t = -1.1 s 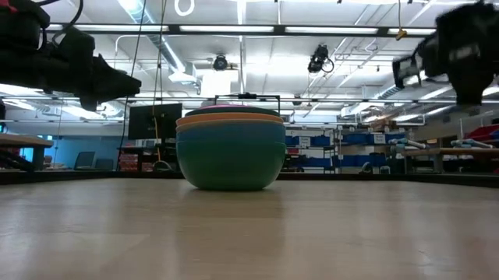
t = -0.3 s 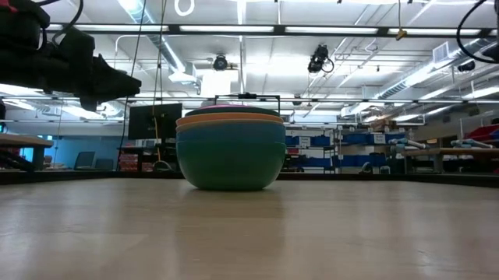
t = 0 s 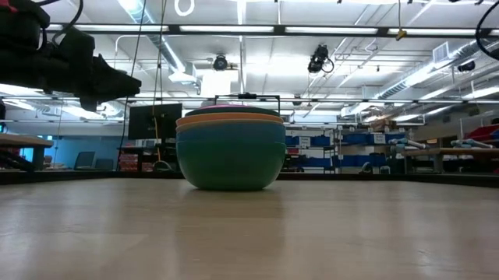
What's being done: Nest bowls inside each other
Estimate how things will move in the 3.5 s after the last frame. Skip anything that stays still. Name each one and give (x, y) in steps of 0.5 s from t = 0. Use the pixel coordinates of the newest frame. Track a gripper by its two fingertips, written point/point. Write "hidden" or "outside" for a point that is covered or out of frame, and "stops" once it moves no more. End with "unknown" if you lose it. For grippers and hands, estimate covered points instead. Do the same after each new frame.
robot's left gripper: (139, 90)/(140, 84) (140, 90)/(139, 85) (140, 100)/(138, 94) (142, 92)/(140, 85) stops
robot's right gripper: outside (440, 32)/(421, 42) (414, 73)/(400, 81) stops

